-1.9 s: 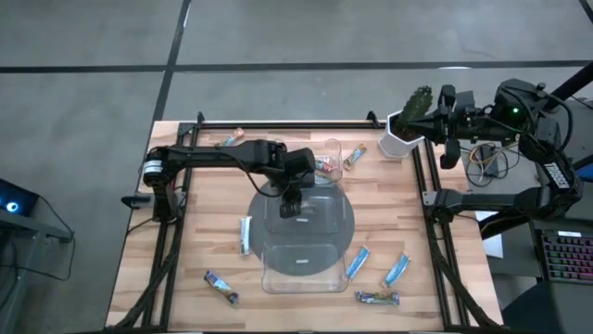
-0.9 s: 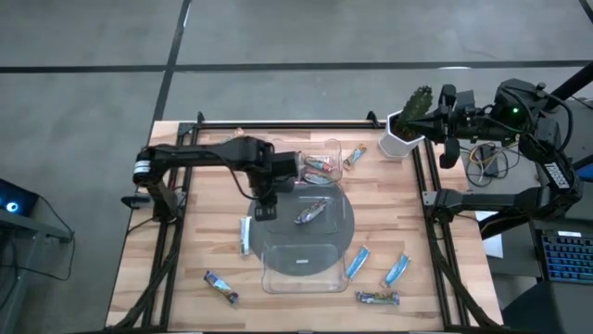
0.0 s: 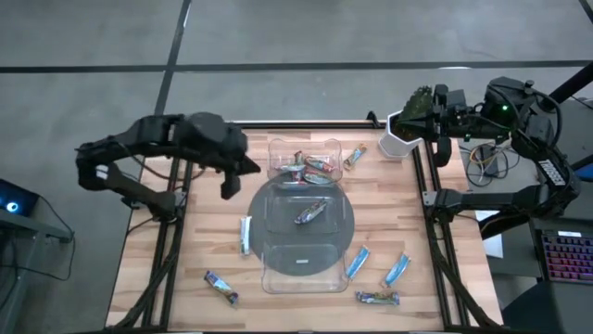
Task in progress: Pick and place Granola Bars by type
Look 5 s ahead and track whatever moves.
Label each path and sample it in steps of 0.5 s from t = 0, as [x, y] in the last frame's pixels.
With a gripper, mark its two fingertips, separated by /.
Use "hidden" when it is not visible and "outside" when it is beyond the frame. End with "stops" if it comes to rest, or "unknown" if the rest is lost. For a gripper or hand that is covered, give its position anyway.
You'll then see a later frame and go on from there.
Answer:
robot's left gripper: [259, 167]/[259, 167] [255, 158]/[255, 158] [251, 177]/[251, 177] [249, 186]/[249, 186] [234, 170]/[234, 170] [233, 168]/[233, 168] [233, 168]/[233, 168] [229, 179]/[229, 179] [218, 180]/[218, 180] [216, 186]/[216, 186] [215, 185]/[215, 185]
robot's right gripper: [398, 123]/[398, 123] [398, 123]/[398, 123] [398, 123]/[398, 123] [398, 123]/[398, 123] [398, 143]/[398, 143] [395, 185]/[395, 185] [390, 221]/[390, 221] [386, 240]/[386, 240] [385, 251]/[385, 251] [389, 269]/[388, 262] [390, 285]/[391, 266]

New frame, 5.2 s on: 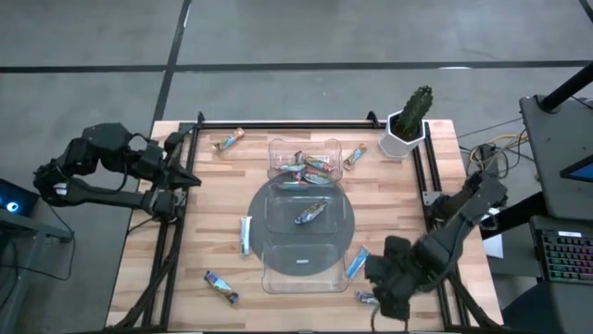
dark blue granola bar: [377, 298] [377, 298] [377, 298] [377, 298] [377, 298] [377, 299] [377, 302] [371, 292] [353, 243] [336, 214] [320, 209]
robot's right gripper: [383, 295]/[385, 273] [391, 308]/[393, 287] [385, 311]/[388, 294] [385, 310]/[387, 294] [377, 306]/[379, 291] [381, 303]/[382, 291] [381, 307]/[381, 304] [371, 298]/[371, 294] [350, 243]/[351, 240] [337, 209]/[337, 206] [326, 208]/[326, 203]

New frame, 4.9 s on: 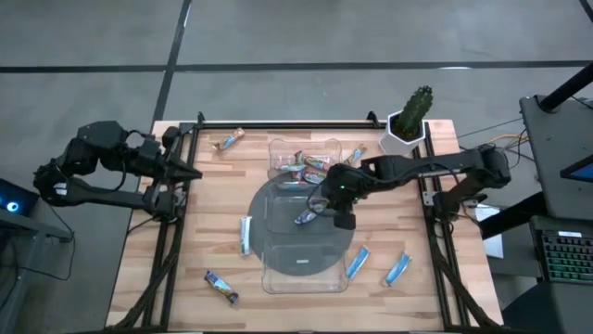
dark blue granola bar: [323, 208] [306, 214] stops
robot's left gripper: [216, 177]/[216, 177] [217, 174]/[217, 174] [225, 160]/[225, 160] [235, 184]/[232, 192] [231, 204]/[224, 214] [209, 234]/[206, 237] [214, 260]/[208, 268] [204, 279]/[197, 289] [215, 290]/[211, 301] [215, 300]/[210, 311] [221, 286]/[215, 300]
robot's right gripper: [327, 206]/[327, 203] [323, 214]/[322, 204] [318, 190]/[318, 179] [320, 183]/[322, 172] [333, 189]/[332, 181] [341, 185]/[341, 185] [341, 184]/[341, 184] [340, 178]/[340, 178] stops

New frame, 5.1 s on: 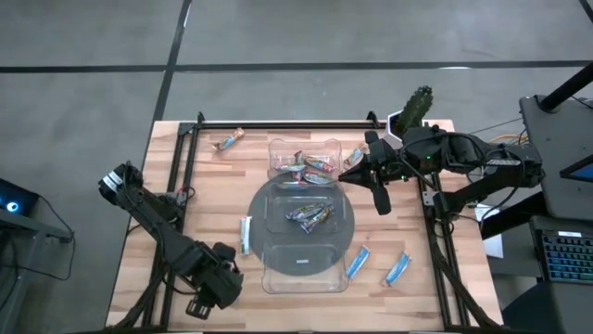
dark blue granola bar: hidden hidden [221, 287] [221, 287] [221, 287] [221, 287] [220, 287] [216, 287] [216, 276] [254, 217] [282, 186]
robot's left gripper: [222, 283]/[215, 300] [224, 272]/[214, 291] [223, 273]/[213, 290] [222, 273]/[212, 289] [219, 278]/[210, 292] [213, 284]/[206, 296] [213, 286]/[209, 294] [207, 290]/[203, 296] [207, 272]/[203, 278] [248, 215]/[248, 223] [284, 184]/[284, 191]

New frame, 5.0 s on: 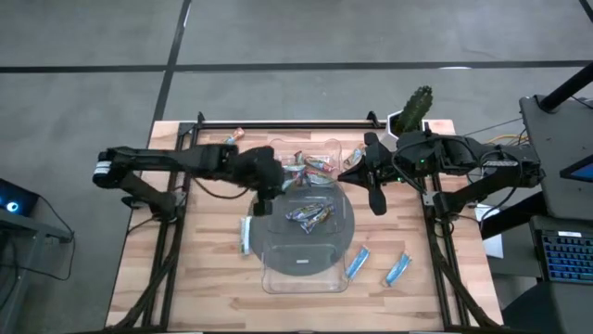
dark blue granola bar: [282, 186] [291, 205] [291, 225] stops
robot's left gripper: [284, 184]/[284, 191] [289, 202]/[288, 208] [291, 197]/[290, 210] [291, 190]/[291, 198] [272, 177]/[272, 177] [222, 149]/[222, 149] [196, 139]/[196, 139] [193, 130]/[193, 130] [191, 122]/[191, 122] [188, 118]/[188, 118] [188, 118]/[188, 118]
robot's right gripper: [339, 178]/[339, 178] [339, 178]/[339, 178] [339, 178]/[339, 178] [339, 177]/[339, 177] [350, 170]/[350, 170] [362, 154]/[362, 154] [357, 148]/[357, 148] [359, 169]/[359, 166] [367, 184]/[365, 168] [382, 218]/[377, 202] [383, 238]/[376, 223]

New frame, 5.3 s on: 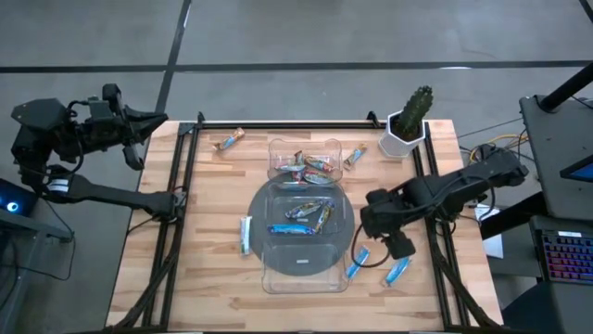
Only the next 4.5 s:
light blue granola bar: [358, 263] [358, 263] [358, 263] [358, 263] [358, 263] [358, 263] [358, 263] [359, 264] [363, 262] [369, 255]
robot's right gripper: [382, 241]/[376, 227] [378, 249]/[373, 235] [372, 253]/[366, 240] [367, 256]/[360, 244] [365, 263]/[357, 251] [365, 268]/[356, 256] [363, 269]/[355, 258] [364, 266]/[360, 260] [372, 260]/[370, 257] [377, 254]/[375, 252]

